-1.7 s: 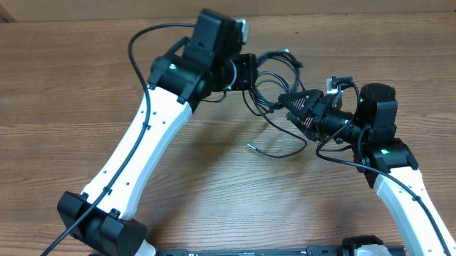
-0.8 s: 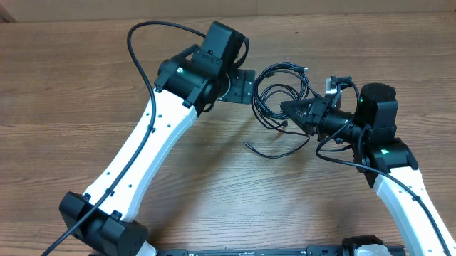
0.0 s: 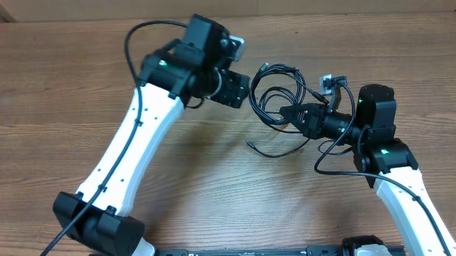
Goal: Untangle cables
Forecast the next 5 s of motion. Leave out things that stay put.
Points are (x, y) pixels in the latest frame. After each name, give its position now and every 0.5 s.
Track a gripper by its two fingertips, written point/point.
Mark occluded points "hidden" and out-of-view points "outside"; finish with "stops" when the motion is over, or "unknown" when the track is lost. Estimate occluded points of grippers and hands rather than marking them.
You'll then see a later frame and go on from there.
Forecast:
tangled black cables: (277, 102) (274, 102) (272, 102) (271, 102) (272, 102) (273, 102) (277, 102) (280, 105) (265, 117) (266, 134) (266, 150)
robot's left gripper: (219, 84)/(246, 92) (223, 90)/(238, 98) (237, 91)/(247, 98) (245, 95)/(247, 97) (247, 96)/(247, 96) (239, 98)/(239, 98) (227, 99)/(227, 99) (206, 96)/(206, 96) (218, 96)/(218, 96) (227, 103)/(231, 106) (243, 117)/(253, 142)
robot's right gripper: (283, 110)/(283, 110) (281, 110)/(281, 110) (277, 112)/(278, 112) (277, 112)/(277, 112) (279, 109)/(280, 109) (285, 108)/(285, 109) (287, 108)/(287, 108) (290, 107)/(290, 107) (278, 130)/(279, 129) (278, 131)/(278, 130) (274, 131)/(274, 130)

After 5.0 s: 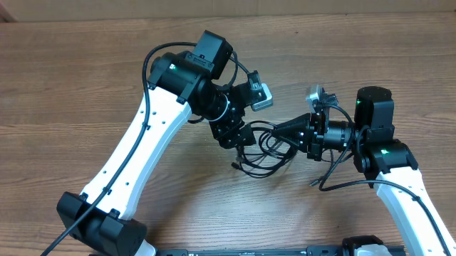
tangled black cables: (266, 150) (264, 151) (259, 143) (254, 129) (249, 124) (253, 128) (258, 134) (261, 138) (263, 139) (266, 139) (267, 139)
robot's left gripper: (243, 117)/(253, 142) (253, 127)/(255, 135) (255, 131)/(255, 131) (234, 104)/(234, 104) (234, 100)/(234, 100) (240, 114)/(240, 114) (245, 114)/(245, 114) (239, 97)/(242, 105) (251, 118)/(256, 129) (236, 123)/(256, 134) (243, 127)/(264, 139)
robot's right gripper: (274, 131)/(274, 130) (273, 132)/(273, 131) (272, 146)/(274, 119) (272, 119)/(286, 109) (272, 115)/(283, 108) (271, 123)/(281, 111) (273, 124)/(274, 122) stops

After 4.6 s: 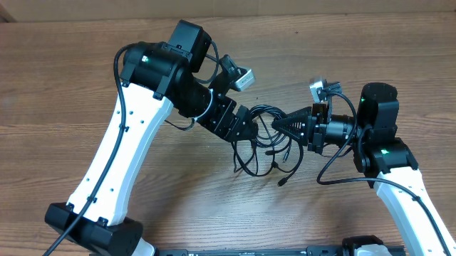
tangled black cables: (266, 139) (267, 139) (268, 139) (269, 138) (269, 133) (253, 134) (252, 135) (253, 134) (251, 117) (235, 109) (236, 110)
robot's left gripper: (235, 124)/(256, 135) (242, 130)/(263, 141) (243, 132)/(266, 144) (260, 129)/(278, 138) (266, 124)/(266, 125) (247, 129)/(247, 129) (255, 132)/(255, 132) (256, 132)/(256, 132) (244, 109)/(244, 109) (228, 89)/(228, 89) (226, 103)/(226, 103)
robot's right gripper: (273, 123)/(274, 122) (273, 124)/(274, 122) (273, 124)/(274, 122) (274, 123)/(274, 122) (274, 122)/(275, 121) (271, 133)/(276, 114) (272, 126)/(276, 115) (274, 120)/(275, 120) (274, 120)/(274, 120) (273, 122)/(275, 118) (269, 130)/(279, 111)

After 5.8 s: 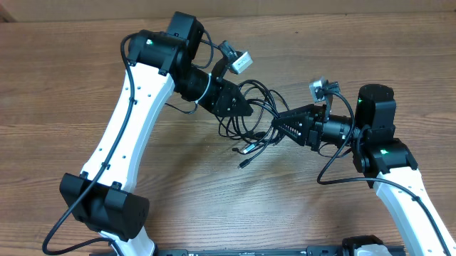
tangled black cables: (253, 119) (254, 114) (251, 107) (241, 106) (229, 108) (247, 111) (256, 114) (256, 113) (259, 109) (258, 109) (253, 110)
robot's left gripper: (251, 111)/(251, 111) (248, 105)/(248, 105) (224, 98)/(224, 98) (218, 97)/(218, 97) (211, 95)/(211, 95) (245, 103)/(245, 103) (255, 105)/(255, 105) (260, 104)/(260, 104) (265, 96)/(265, 96) (260, 91)/(260, 91) (212, 93)/(212, 93)

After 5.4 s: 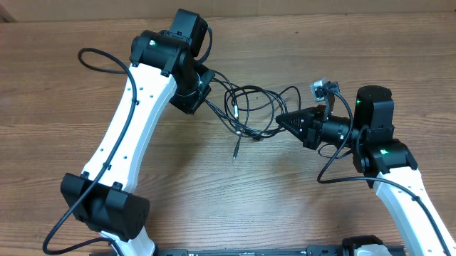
tangled black cables: (248, 111) (217, 109) (208, 109) (234, 108) (260, 122) (242, 126) (187, 122) (160, 121) (180, 111) (199, 105) (203, 104)
robot's left gripper: (200, 99)/(200, 98) (178, 86)/(178, 86) (167, 55)/(167, 55) (254, 72)/(254, 72) (276, 87)/(276, 87) (258, 71)/(258, 71) (107, 80)/(108, 80) (80, 56)/(80, 56) (202, 66)/(208, 65) (202, 77)/(207, 76) (187, 80)/(222, 75)
robot's right gripper: (278, 118)/(278, 118) (278, 118)/(278, 118) (276, 121)/(282, 115) (272, 122)/(289, 111) (273, 119)/(292, 111) (279, 119)/(302, 116) stops

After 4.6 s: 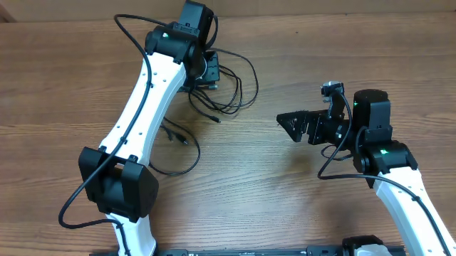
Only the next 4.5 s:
robot's left gripper: (199, 78)/(209, 76) (187, 80)/(222, 75) (186, 80)/(222, 76) (186, 82)/(222, 77) (186, 82)/(222, 77) (185, 83)/(221, 79) (199, 88)/(234, 86) (198, 98)/(228, 97) (199, 101)/(227, 99) (202, 102)/(231, 101)

